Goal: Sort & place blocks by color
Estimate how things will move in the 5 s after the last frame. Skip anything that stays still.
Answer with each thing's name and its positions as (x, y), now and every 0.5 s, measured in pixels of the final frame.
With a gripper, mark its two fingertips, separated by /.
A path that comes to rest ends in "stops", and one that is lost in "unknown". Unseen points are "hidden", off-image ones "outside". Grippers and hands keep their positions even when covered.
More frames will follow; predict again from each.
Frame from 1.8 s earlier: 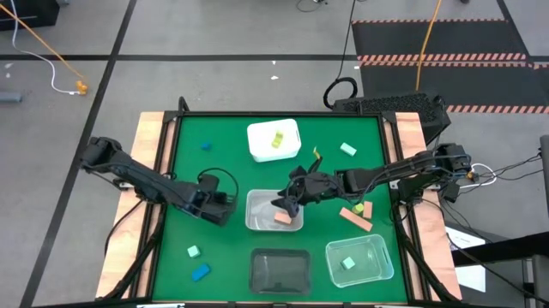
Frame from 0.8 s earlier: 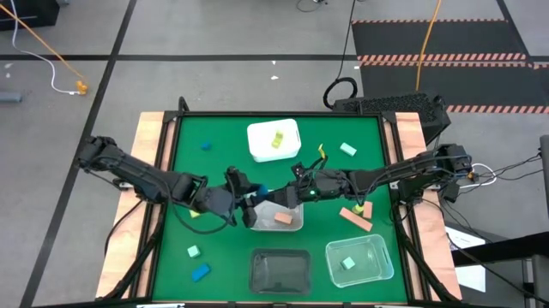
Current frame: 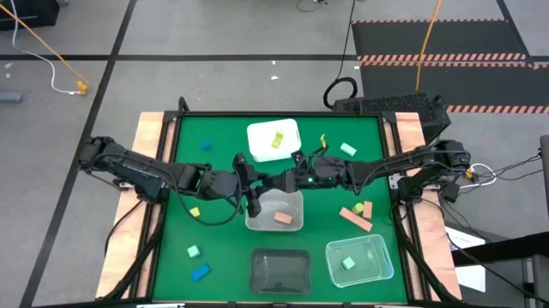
blue half-round block: hidden hidden (274, 181) (284, 214) (291, 244) (294, 254) (293, 257) (298, 265) (301, 270) stops
robot's left gripper: (273, 176)/(275, 183) (272, 170)/(277, 184) (270, 172)/(276, 185) (244, 178)/(252, 187) (227, 178)/(236, 184) (229, 179)/(238, 184) (233, 180)/(242, 184) (232, 186)/(240, 191) (202, 219)/(212, 222) (189, 216)/(199, 214) (188, 213)/(198, 210)
robot's right gripper: (262, 184)/(265, 183) (263, 180)/(264, 180) (268, 179)/(270, 178) (279, 221)/(280, 218) (288, 249)/(288, 245) (290, 258)/(288, 253) (289, 260)/(287, 253) (290, 264)/(288, 254) (292, 262)/(290, 253) (289, 257)/(288, 247) (287, 253)/(286, 243)

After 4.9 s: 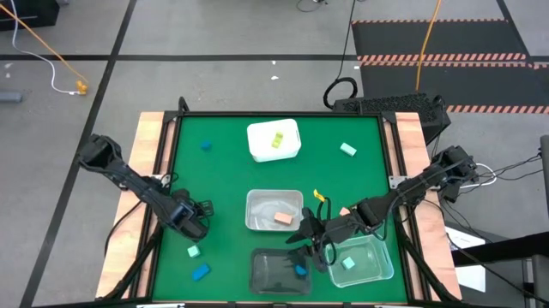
yellow cube: hidden hidden (234, 196) (265, 178) (280, 160) (284, 144) (293, 145) (301, 147) (301, 150) (316, 141) hidden
robot's left gripper: (189, 214)/(198, 211) (199, 213)/(205, 213) (231, 196)/(238, 199) (265, 177)/(269, 184) (280, 158)/(283, 165) (286, 145)/(288, 149) (300, 146)/(301, 149) (303, 149)/(304, 151) (301, 145)/(304, 149) (298, 143)/(305, 149) (289, 135)/(291, 144)
robot's right gripper: (287, 253)/(286, 244) (286, 246)/(285, 237) (282, 224)/(282, 215) (287, 195)/(288, 187) (291, 169)/(293, 162) (287, 159)/(293, 142) (285, 155)/(291, 136) (286, 151)/(290, 141) (287, 151)/(289, 143) (303, 141)/(307, 134) (308, 129)/(312, 125)

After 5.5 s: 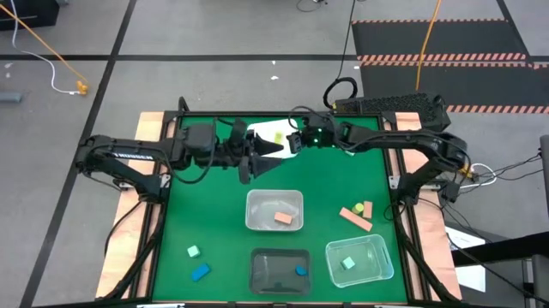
robot's left gripper: (284, 147)/(284, 160) (283, 151)/(285, 162) (283, 151)/(285, 162) (282, 154)/(283, 166) (281, 153)/(283, 164) (281, 153)/(283, 164) (281, 153)/(283, 164) (280, 155)/(283, 167) (254, 148)/(265, 157) (205, 138)/(222, 142) (200, 145)/(215, 145)
robot's right gripper: (286, 136)/(290, 134) (280, 133)/(284, 133) (273, 125)/(277, 124) (275, 132)/(280, 131) (275, 137)/(279, 136) (277, 138)/(282, 137) (277, 141)/(281, 139) (273, 141)/(281, 137) (280, 132)/(287, 127) (307, 130)/(314, 124) (315, 130)/(322, 124)

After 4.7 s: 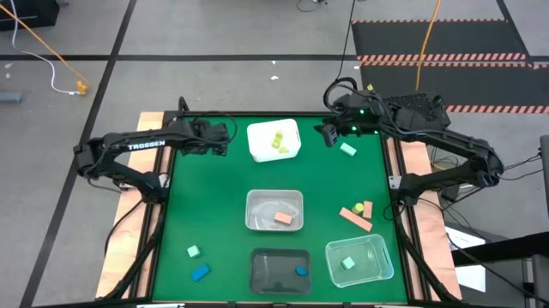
blue cube: hidden hidden hidden hidden hidden hidden hidden (246, 151) (259, 148) (264, 159) (269, 163)
robot's left gripper: (197, 143)/(214, 145) (196, 146)/(212, 144) (197, 143)/(211, 141) (203, 145)/(209, 145) (207, 146)/(210, 145) (213, 144)/(214, 144) (222, 154)/(222, 154) (247, 148)/(247, 148) (256, 150)/(256, 150) (257, 160)/(257, 160) (264, 164)/(264, 164)
robot's right gripper: (314, 128)/(321, 121) (315, 131)/(322, 125) (313, 140)/(321, 135) (311, 142)/(318, 138) (310, 144)/(317, 140) (310, 144)/(317, 139) (310, 144)/(317, 139) (310, 144)/(317, 139) (300, 148)/(304, 139) (290, 167)/(291, 152) (276, 171)/(277, 155)

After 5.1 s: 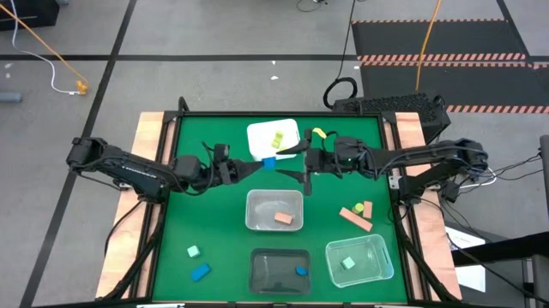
blue cube: (269, 163) (269, 163) (269, 162) (271, 162) (272, 162) (274, 163) (277, 164) (288, 182) (289, 210) (286, 254) (283, 270)
robot's left gripper: (264, 164)/(264, 164) (264, 164)/(264, 164) (264, 162)/(264, 162) (264, 162)/(264, 162) (268, 164)/(268, 164) (268, 163)/(268, 163) (269, 163)/(268, 163) (268, 149)/(267, 150) (271, 162)/(271, 164) (266, 209)/(266, 214) (251, 238)/(251, 245)
robot's right gripper: (275, 171)/(276, 155) (273, 169)/(274, 154) (273, 169)/(274, 154) (273, 169)/(274, 154) (266, 171)/(267, 156) (266, 168)/(267, 160) (270, 170)/(271, 162) (282, 191)/(281, 184) (284, 218)/(283, 211) (277, 262)/(277, 254) (275, 277)/(275, 270)

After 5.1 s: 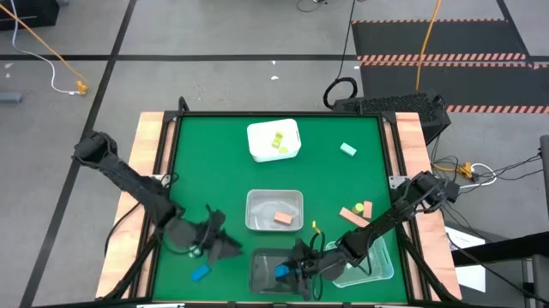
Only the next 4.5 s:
blue rectangular block: (201, 272) (201, 272) hidden hidden hidden (201, 271) (204, 266) (219, 255) (244, 237) (266, 226)
robot's left gripper: (243, 248)/(244, 254) (204, 272)/(208, 279) (200, 301)/outside (200, 275)/(207, 286) (197, 266)/(205, 277) (196, 260)/(205, 270) (199, 262)/(204, 268) (214, 263)/(218, 269) (248, 232)/(250, 240) (268, 222)/(269, 231)
robot's right gripper: (276, 279)/(275, 271) (275, 283)/(275, 267) (274, 277)/(271, 259) (277, 259)/(274, 240) (277, 259)/(275, 241) (277, 259)/(275, 241) (277, 259)/(275, 241) (276, 256)/(274, 238) (274, 251)/(273, 234) (273, 251)/(272, 233)

